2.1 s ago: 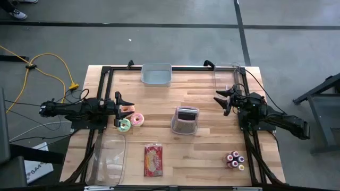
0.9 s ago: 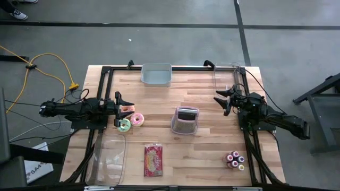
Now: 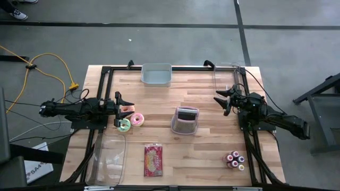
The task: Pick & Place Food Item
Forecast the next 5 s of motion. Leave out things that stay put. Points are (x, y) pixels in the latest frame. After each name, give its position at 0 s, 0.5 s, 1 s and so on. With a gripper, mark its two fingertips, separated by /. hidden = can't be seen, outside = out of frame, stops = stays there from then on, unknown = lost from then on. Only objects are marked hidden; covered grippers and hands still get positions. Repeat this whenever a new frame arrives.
robot's right gripper: (214, 97)/(216, 92) (214, 97)/(216, 92) (214, 97)/(216, 92) (214, 97)/(216, 92) (214, 97)/(216, 92) (214, 97)/(216, 92) (214, 97)/(216, 92) (214, 97)/(216, 92) (217, 96)/(218, 90) (227, 92)/(227, 85) (220, 90)/(219, 82)

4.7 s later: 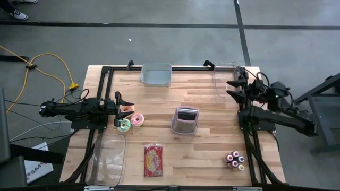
robot's right gripper: (226, 90)/(226, 82) (218, 92)/(216, 84) (217, 97)/(215, 88) (208, 104)/(208, 96) (207, 117)/(206, 109) (212, 128)/(212, 120) (215, 133)/(214, 125) (215, 134)/(215, 126) (218, 140)/(217, 133) (222, 144)/(224, 137) (224, 150)/(228, 145)

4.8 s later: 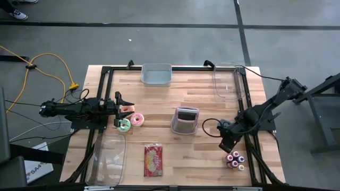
robot's right gripper: (224, 148)/(228, 142) (222, 149)/(226, 144) (219, 147)/(224, 142) (219, 146)/(224, 141) (222, 146)/(226, 140) (224, 155)/(227, 148) (225, 160)/(228, 153) (226, 162)/(229, 155) (226, 163)/(229, 156) (228, 161)/(231, 154) (228, 161)/(231, 154)

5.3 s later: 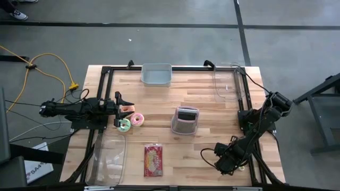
pink thread spool: hidden hidden hidden hidden hidden hidden (213, 129) (213, 115) (213, 93) (217, 83) (224, 84)
robot's right gripper: (229, 161)/(232, 154) (230, 160)/(231, 154) (230, 159)/(231, 155) (230, 159)/(231, 155) (229, 153)/(230, 149) (225, 147)/(227, 143) (223, 134)/(224, 130) (214, 114)/(217, 111) (215, 95)/(218, 93) (221, 84)/(224, 82) (228, 84)/(231, 82)

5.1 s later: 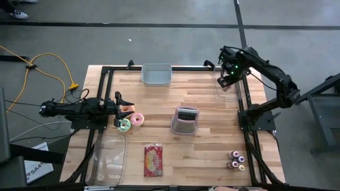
pink thread spool: (225, 87) (222, 92) (223, 93) stops
robot's right gripper: (229, 86)/(232, 84) (225, 92)/(228, 90) (224, 93)/(227, 92) (224, 93)/(227, 91) (225, 94)/(228, 92) stops

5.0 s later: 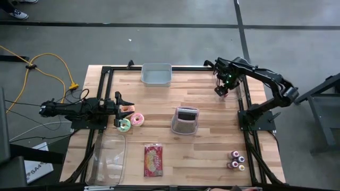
robot's right gripper: (224, 94)/(230, 90) (223, 87)/(228, 83) (222, 92)/(227, 87) (219, 102)/(223, 96) (222, 119)/(225, 112) (226, 134)/(227, 126) (230, 146)/(232, 137) (235, 153)/(240, 146) (232, 156)/(238, 151) stops

